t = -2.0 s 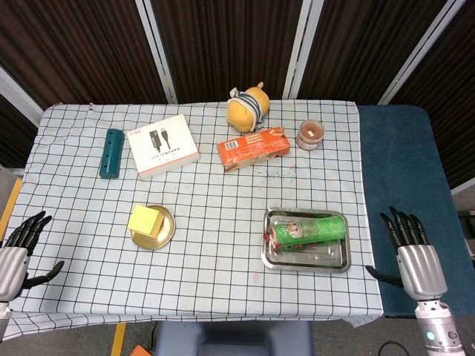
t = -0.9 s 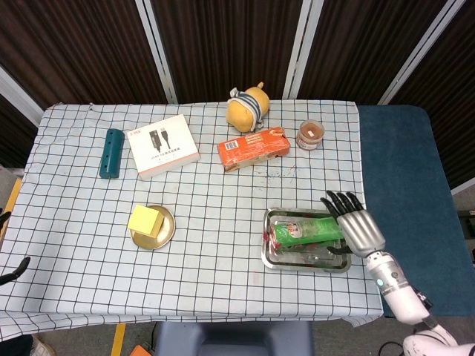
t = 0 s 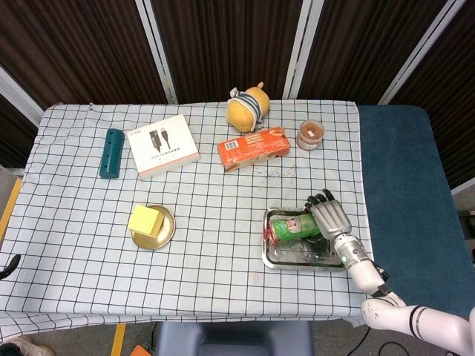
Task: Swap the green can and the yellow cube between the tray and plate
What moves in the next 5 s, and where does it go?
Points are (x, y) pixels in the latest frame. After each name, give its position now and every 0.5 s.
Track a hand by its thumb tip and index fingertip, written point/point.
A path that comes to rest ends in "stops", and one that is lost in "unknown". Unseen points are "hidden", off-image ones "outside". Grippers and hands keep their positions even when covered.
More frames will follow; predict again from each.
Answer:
green can: (304, 225) (296, 214) (241, 194) (222, 190) (210, 194) (207, 196) stops
left robot hand: (19, 255)/(1, 214) (19, 255)/(3, 216) (19, 254)/(4, 217) (23, 255)/(10, 218) (22, 254)/(8, 217) (19, 254)/(5, 218) (32, 253)/(19, 213) (67, 245)/(61, 201) (114, 234)/(121, 194) (131, 235)/(141, 197) (134, 237)/(145, 200)
right robot hand: (306, 239)/(306, 205) (300, 227)/(301, 196) (246, 206)/(246, 174) (225, 202)/(225, 171) (216, 206)/(213, 172) (223, 210)/(212, 168) (288, 233)/(280, 186) (347, 249)/(353, 198) (356, 257)/(370, 204) (355, 260)/(367, 206) (353, 261)/(364, 208)

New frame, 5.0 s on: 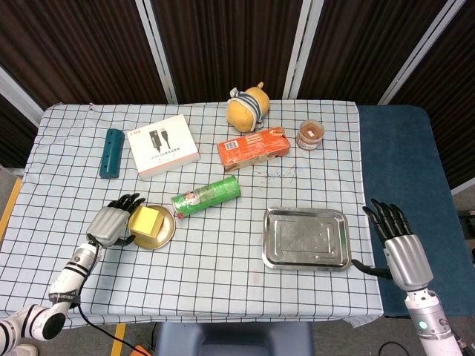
yellow cube: (146, 222) (147, 222) (148, 221) (152, 222) (168, 232) (190, 247) (197, 253) stops
left robot hand: (134, 237)/(145, 200) (138, 235)/(148, 199) (142, 235)/(151, 203) (146, 235)/(154, 206) (161, 244)/(172, 215) (181, 258)/(194, 230) (183, 267)/(200, 236) (167, 248)/(184, 213) (175, 228)/(191, 193) (198, 219)/(213, 186) (198, 214)/(214, 182)
right robot hand: (353, 261)/(364, 208) (352, 261)/(362, 207) (352, 259)/(364, 206) (351, 259)/(363, 206) (349, 264)/(361, 210) (352, 266)/(365, 212) (353, 266)/(367, 212) (353, 268)/(366, 213) (351, 272)/(363, 217) (349, 276)/(358, 221) (349, 277)/(356, 222)

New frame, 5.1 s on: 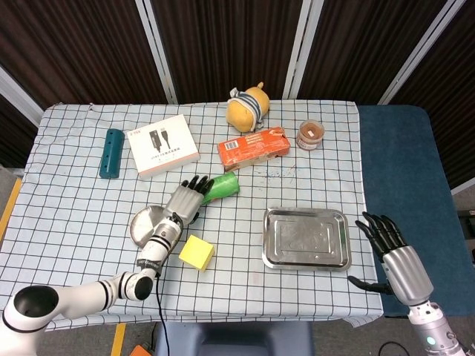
green can: (206, 193) (207, 192) (198, 192) (165, 207) (151, 216) (148, 219) (145, 227) stops
left robot hand: (198, 214)/(214, 181) (200, 210)/(214, 179) (190, 210)/(201, 178) (156, 227)/(167, 194) (143, 236)/(153, 201) (139, 240)/(151, 205) (132, 242)/(143, 209) (101, 240)/(106, 203) (60, 243)/(59, 205) (58, 246)/(54, 207) (55, 245)/(52, 207)
right robot hand: (349, 277)/(356, 222) (348, 278)/(354, 222) (347, 278)/(353, 222) (347, 278)/(353, 222) (346, 278)/(352, 222) (345, 278)/(352, 222) (345, 278)/(351, 222) (343, 278)/(348, 222) (323, 277)/(320, 223) (267, 280)/(249, 231) (229, 273)/(210, 227)

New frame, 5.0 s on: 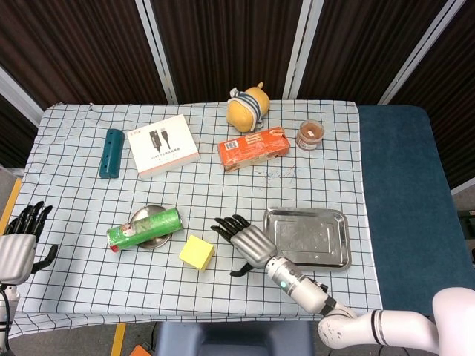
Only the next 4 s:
yellow cube: (197, 253) (197, 253) (196, 253) (206, 247) (242, 229) (273, 234) (286, 243) stops
right robot hand: (231, 274)/(212, 227) (213, 267)/(196, 226) (203, 267)/(188, 231) (209, 263)/(200, 228) (242, 246)/(238, 211) (274, 251)/(269, 215) (293, 259)/(288, 216) (325, 252)/(331, 201) (367, 246)/(390, 196)

